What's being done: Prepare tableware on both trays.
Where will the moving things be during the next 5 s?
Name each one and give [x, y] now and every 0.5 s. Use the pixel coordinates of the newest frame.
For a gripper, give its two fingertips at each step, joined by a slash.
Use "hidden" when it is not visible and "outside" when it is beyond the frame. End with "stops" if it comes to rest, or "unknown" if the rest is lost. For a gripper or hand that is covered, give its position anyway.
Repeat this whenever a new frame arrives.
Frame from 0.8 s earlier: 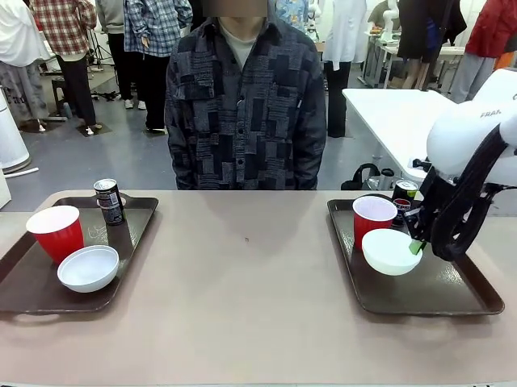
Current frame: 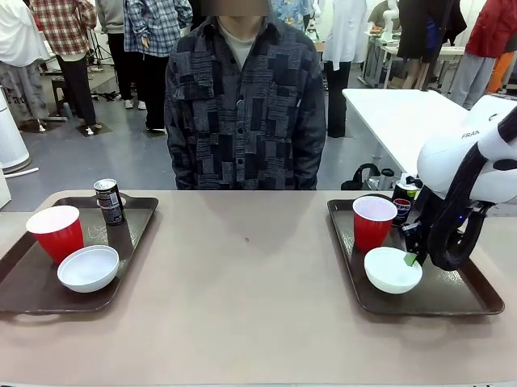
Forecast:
robot's right gripper: [429, 262]/[401, 261] [435, 255]/[400, 255] [451, 234]/[412, 235] [456, 221]/[414, 222] [456, 222]/[414, 223] [455, 222]/[414, 222] [492, 197]/[459, 172] outside outside outside outside

